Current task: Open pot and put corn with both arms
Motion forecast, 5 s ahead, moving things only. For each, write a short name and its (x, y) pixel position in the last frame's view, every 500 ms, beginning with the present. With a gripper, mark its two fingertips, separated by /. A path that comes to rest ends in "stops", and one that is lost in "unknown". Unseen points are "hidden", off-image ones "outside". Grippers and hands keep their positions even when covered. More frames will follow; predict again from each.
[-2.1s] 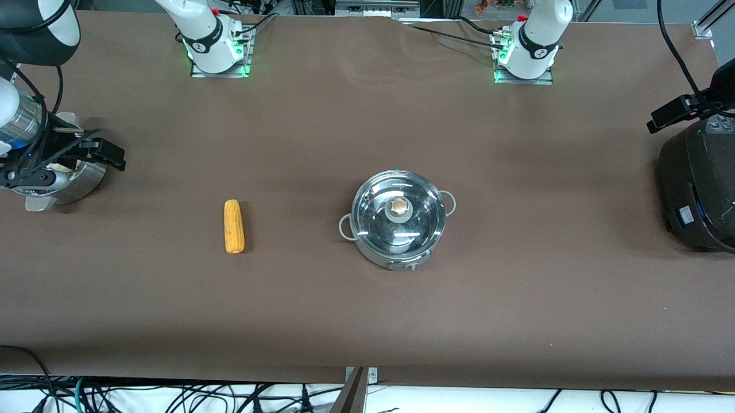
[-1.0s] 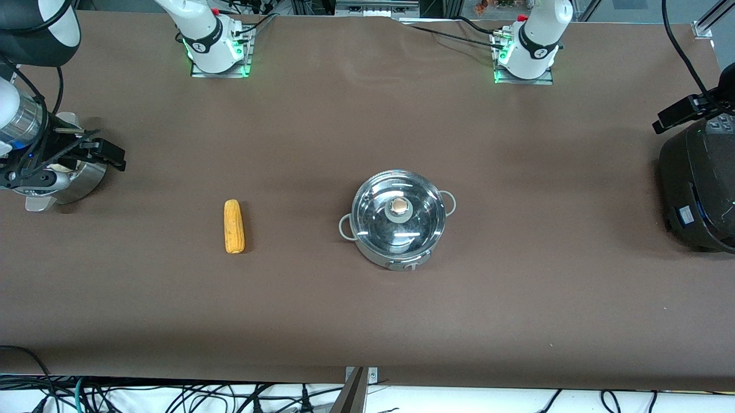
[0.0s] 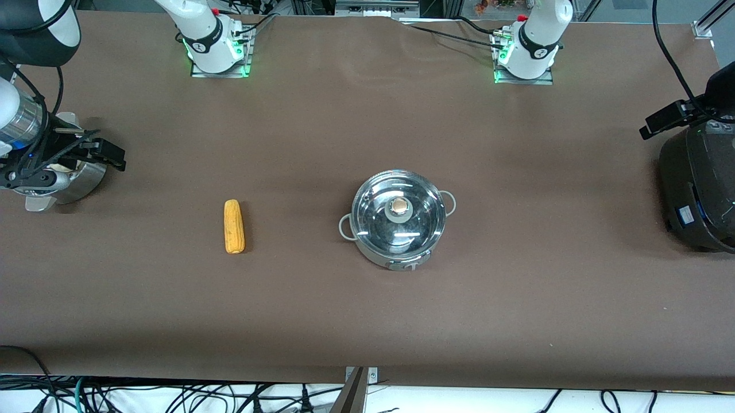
robot's left gripper: (643, 134)/(687, 123) (643, 137)/(688, 129) (642, 135)/(687, 129) (641, 134)/(687, 128) (642, 136)/(687, 130) (618, 151)/(659, 146) (558, 170)/(596, 162) (470, 191)/(505, 182) (411, 200)/(444, 189) (387, 207)/(418, 194) (386, 212)/(414, 200)
robot's right gripper: (77, 166)/(122, 167) (77, 166)/(122, 167) (73, 166)/(118, 168) (81, 170)/(126, 170) (104, 180)/(146, 179) (130, 202)/(168, 201) (176, 226)/(210, 223) (189, 229)/(221, 227) (201, 226)/(231, 224) (212, 224)/(241, 222) (215, 226)/(244, 223)

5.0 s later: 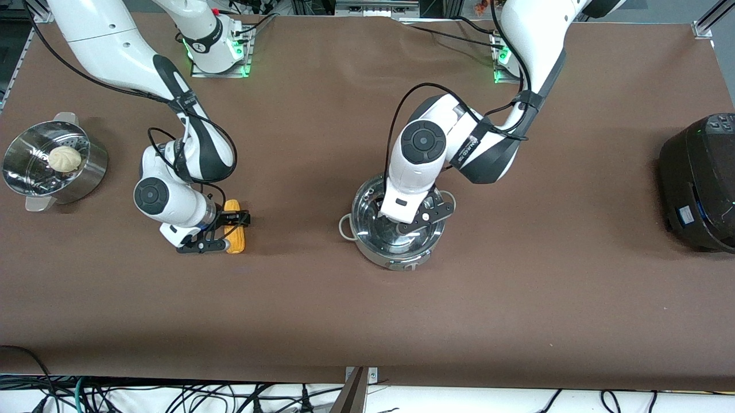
yellow corn cob: (234, 226) (231, 228) (227, 230) (230, 227) (264, 200) (344, 192) (396, 199) (399, 211) (401, 220) stops
glass pot lid with knob: (399, 212) (446, 213) (493, 213) (539, 216) (579, 227) (563, 229) (551, 229) stops
robot's left gripper: (386, 212)/(414, 200) (390, 210)/(407, 203) (427, 212)/(445, 205) (541, 206)/(561, 202) (576, 221)/(595, 221) (555, 226)/(572, 226) (548, 224)/(564, 224) (548, 222)/(579, 222) (569, 200)/(603, 201) (629, 140)/(674, 140) (665, 106)/(717, 103)
robot's right gripper: (215, 226)/(244, 223) (221, 228)/(241, 227) (225, 230)/(238, 229) (215, 231)/(230, 229) (257, 201)/(275, 200) (346, 193)/(364, 190) (389, 199)/(405, 197) (395, 216)/(410, 215) (389, 221)/(410, 218) (379, 222)/(412, 217) (237, 206)/(278, 209)

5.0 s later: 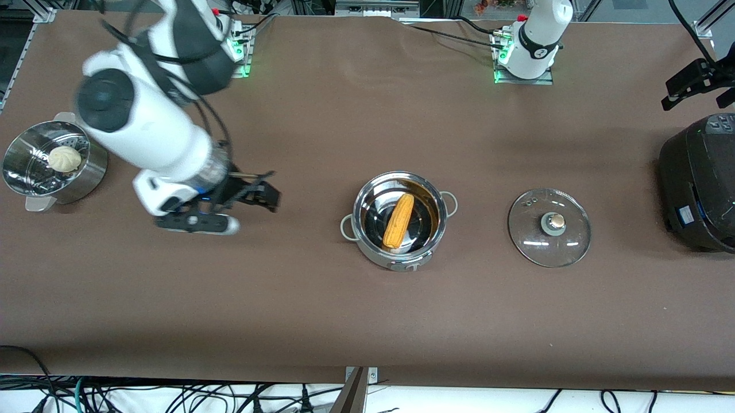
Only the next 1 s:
robot's left gripper: (665, 106)/(716, 104) (653, 131)/(700, 129) (656, 132)/(701, 126)
robot's right gripper: (231, 205)/(271, 208) (121, 197)/(163, 202) (76, 168)/(118, 178)

